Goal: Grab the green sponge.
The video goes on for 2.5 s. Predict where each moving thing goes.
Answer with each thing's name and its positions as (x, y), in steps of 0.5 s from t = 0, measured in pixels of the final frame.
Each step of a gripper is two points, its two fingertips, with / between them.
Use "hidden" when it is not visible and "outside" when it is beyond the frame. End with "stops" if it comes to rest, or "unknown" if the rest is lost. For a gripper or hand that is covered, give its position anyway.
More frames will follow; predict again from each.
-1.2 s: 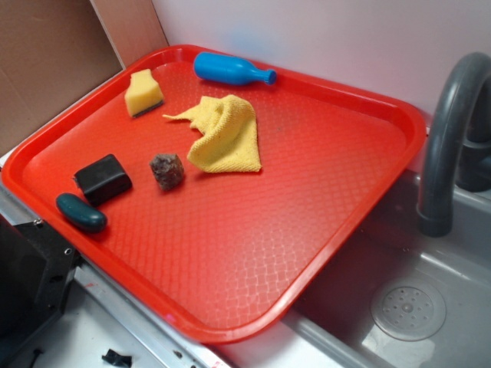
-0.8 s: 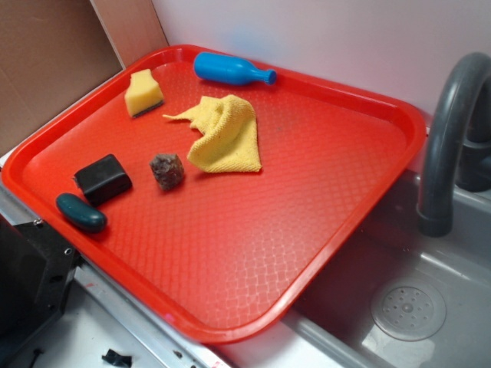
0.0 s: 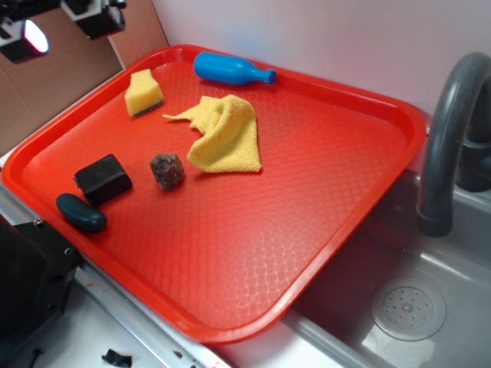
yellow sponge with green scouring pad: (143, 94) (143, 94) (143, 94) (140, 86) (134, 73) (129, 63)
robot's right gripper: (46, 50)/(105, 31) (83, 59)/(134, 37) (114, 78)/(160, 59) (132, 96)/(176, 82) (141, 94)/(168, 86) (128, 48)/(154, 43)

